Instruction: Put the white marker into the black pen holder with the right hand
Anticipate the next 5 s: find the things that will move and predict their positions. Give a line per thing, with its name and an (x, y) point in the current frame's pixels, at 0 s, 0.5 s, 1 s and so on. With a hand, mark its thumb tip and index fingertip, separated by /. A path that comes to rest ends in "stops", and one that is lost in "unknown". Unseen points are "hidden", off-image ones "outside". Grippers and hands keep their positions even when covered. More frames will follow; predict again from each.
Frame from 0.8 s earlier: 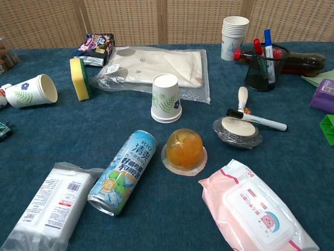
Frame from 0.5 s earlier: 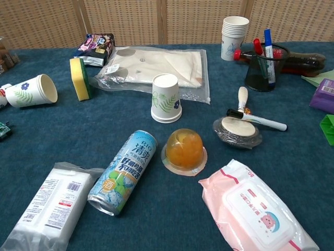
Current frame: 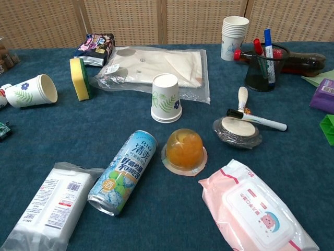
white marker with black cap: (257, 120) (257, 120) (257, 120) (257, 120) (257, 120) (258, 120) (261, 117) (262, 100) (260, 70) (274, 41) (295, 28)
right robot hand: outside (274, 134)/(269, 109) (268, 128)/(261, 105) (266, 132)/(260, 110) (267, 134)/(262, 112) (268, 134)/(266, 118) (268, 131)/(273, 121) (269, 114)/(276, 106) (267, 83)/(274, 74) (283, 52)/(289, 42) (307, 34)/(313, 24)

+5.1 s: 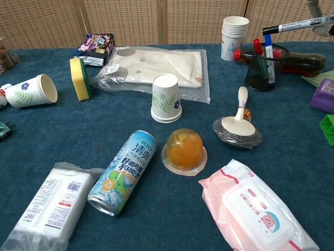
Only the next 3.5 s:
white marker with black cap: (300, 25) (287, 28) (283, 33) (277, 42) (269, 53) (261, 60) stops
right robot hand: (313, 30)/(318, 20) (305, 26)/(307, 17) (301, 23)/(301, 15) (288, 20)/(282, 14) (289, 15)/(282, 10) (303, 9)/(297, 6) outside outside

